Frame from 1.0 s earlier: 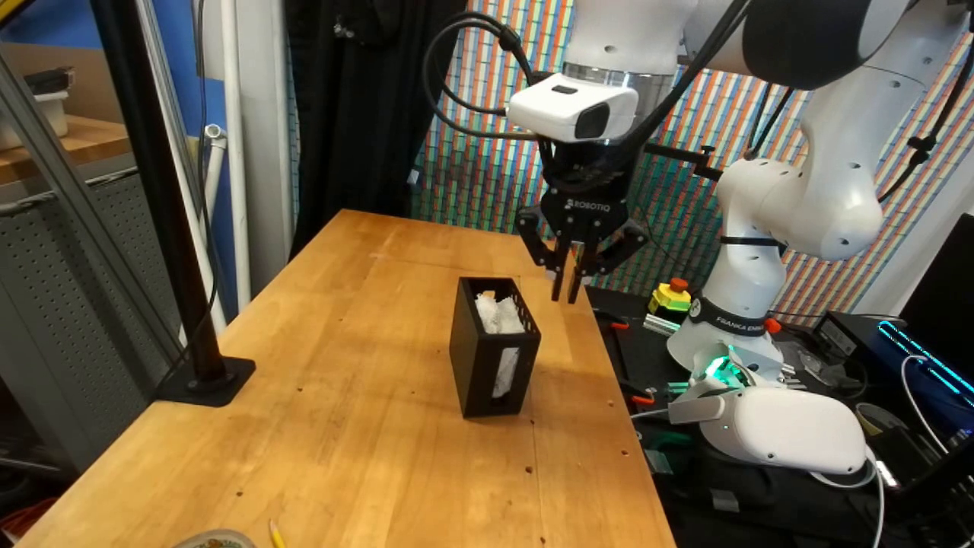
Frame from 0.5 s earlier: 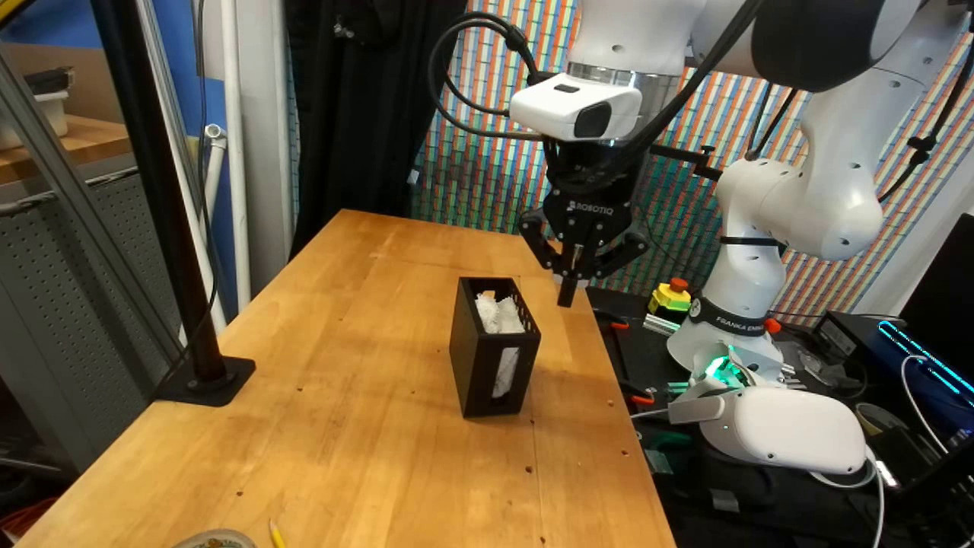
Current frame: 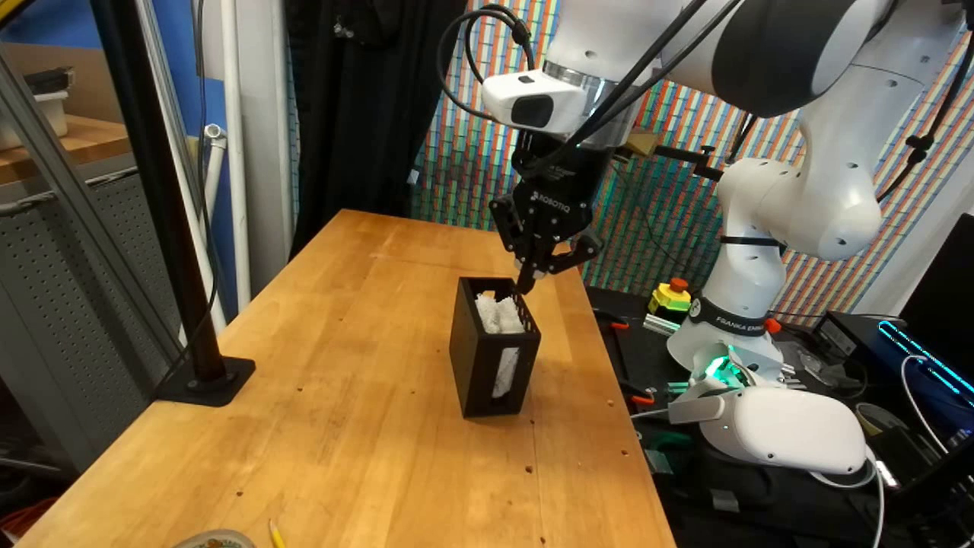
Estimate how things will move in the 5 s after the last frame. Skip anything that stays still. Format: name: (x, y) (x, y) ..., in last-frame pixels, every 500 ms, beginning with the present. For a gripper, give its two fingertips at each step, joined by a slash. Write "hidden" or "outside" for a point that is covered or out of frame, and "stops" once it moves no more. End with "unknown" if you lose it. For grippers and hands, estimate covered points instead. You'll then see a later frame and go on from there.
gripper: (521, 288)/(522, 288) (518, 301)/(519, 301) (510, 298)/(528, 313) (513, 302)/(525, 312) (516, 330)/(516, 330) (477, 312)/(477, 313) (466, 278)/(466, 278) (482, 290)/(481, 291) (488, 303)/(488, 303) (483, 319)/(483, 319) (467, 323)/(467, 323)

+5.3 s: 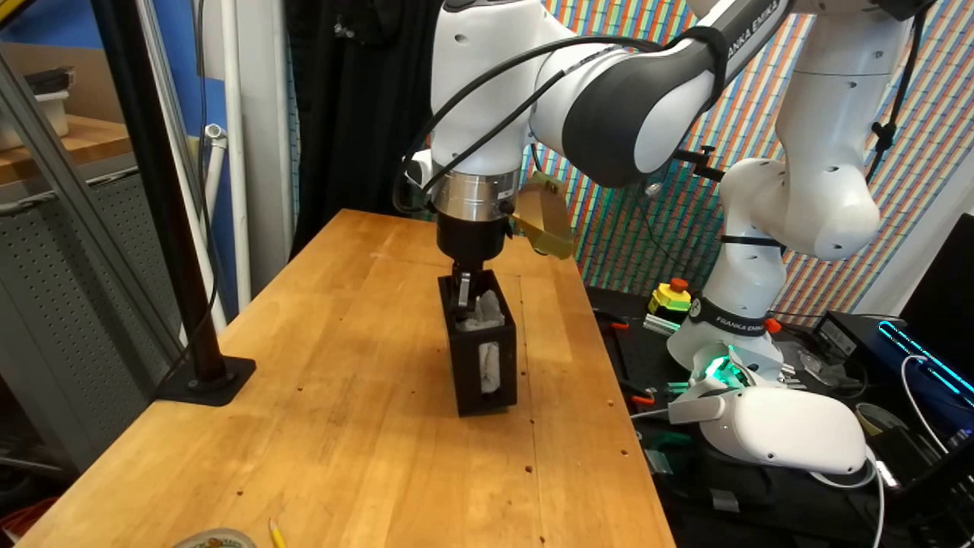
black perforated box: (479, 342) (479, 348) (472, 355) (472, 353) (472, 353) (471, 353) (466, 357) (457, 361) (439, 357) (418, 355) (407, 355)
crumpled white tissue: (485, 336) (484, 341) (478, 349) (476, 349) (476, 350) (475, 353) (469, 358) (457, 364) (438, 359) (413, 355) (401, 351)
gripper: (462, 323)/(462, 323) (465, 329)/(465, 329) (470, 324)/(470, 324) (488, 326)/(488, 327) (483, 336)/(483, 336) (476, 346)/(475, 347) (470, 351)/(469, 351) (457, 362)/(456, 362) (440, 359)/(440, 359) (415, 353)/(414, 354) (397, 334)/(397, 334)

